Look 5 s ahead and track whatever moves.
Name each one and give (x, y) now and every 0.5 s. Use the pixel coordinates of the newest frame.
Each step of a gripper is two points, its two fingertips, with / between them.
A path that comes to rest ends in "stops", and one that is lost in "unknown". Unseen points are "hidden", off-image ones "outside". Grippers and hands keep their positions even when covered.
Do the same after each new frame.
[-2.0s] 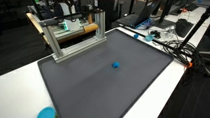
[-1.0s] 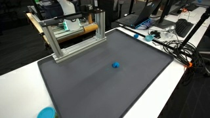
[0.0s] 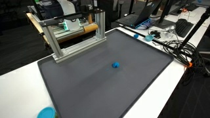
gripper: (79, 2)/(92, 1) (80, 3)/(93, 1) (81, 6)/(93, 4) (81, 6)/(94, 4) (84, 8)/(95, 6) (85, 10)/(96, 8) (87, 9)/(99, 7) (87, 8)/(99, 6) (87, 8)/(99, 6) (84, 7)/(96, 6) (81, 7)/(93, 5)

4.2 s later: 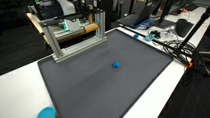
gripper: (86, 7)/(98, 6) (82, 8)/(94, 6) (82, 6)/(94, 4) (84, 5)/(96, 3) (86, 7)/(95, 6) (85, 9)/(93, 8) (85, 9)/(92, 8) (85, 9)/(92, 8) (85, 8)/(93, 8) (85, 8)/(93, 8) (83, 7)/(93, 7)

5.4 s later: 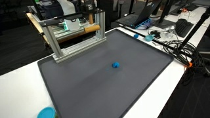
gripper: (85, 7)/(93, 7) (85, 7)/(93, 6) (85, 6)/(93, 6) (85, 6)/(92, 5) (80, 5)/(92, 4) (80, 4)/(92, 1) (80, 2)/outside (80, 2)/outside (84, 0)/outside (84, 6)/(96, 4) (83, 8)/(95, 6)

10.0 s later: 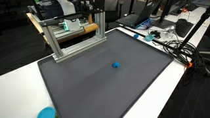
wooden roller with handle: (91, 24) (90, 24) (90, 24) (91, 24) (91, 24) (92, 23) (96, 20) (106, 20) (116, 22) (121, 26) (122, 35)
gripper: (85, 8)/(92, 7) (85, 9)/(92, 8) (85, 9)/(92, 8) (85, 9)/(92, 8) (86, 10)/(91, 8) (86, 9)/(91, 8) (89, 6)/(95, 5) outside (116, 6)/(122, 5) (118, 8)/(124, 6) (119, 18)/(125, 16)

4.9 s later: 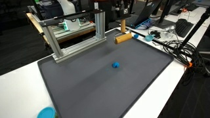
wooden roller with handle: (123, 33) (116, 48) (117, 53) (117, 55) (117, 57) (117, 59) (116, 59) (114, 59) (114, 58) (116, 57) (115, 58)
gripper: (120, 15)/(126, 14) (112, 35)/(119, 33) (114, 39)/(120, 37) (116, 42)/(120, 39) (115, 43)/(120, 41) (115, 46)/(120, 43) (114, 46)/(119, 44) (113, 47)/(118, 44) (113, 47)/(118, 44) (114, 43)/(120, 40) (114, 46)/(119, 44)

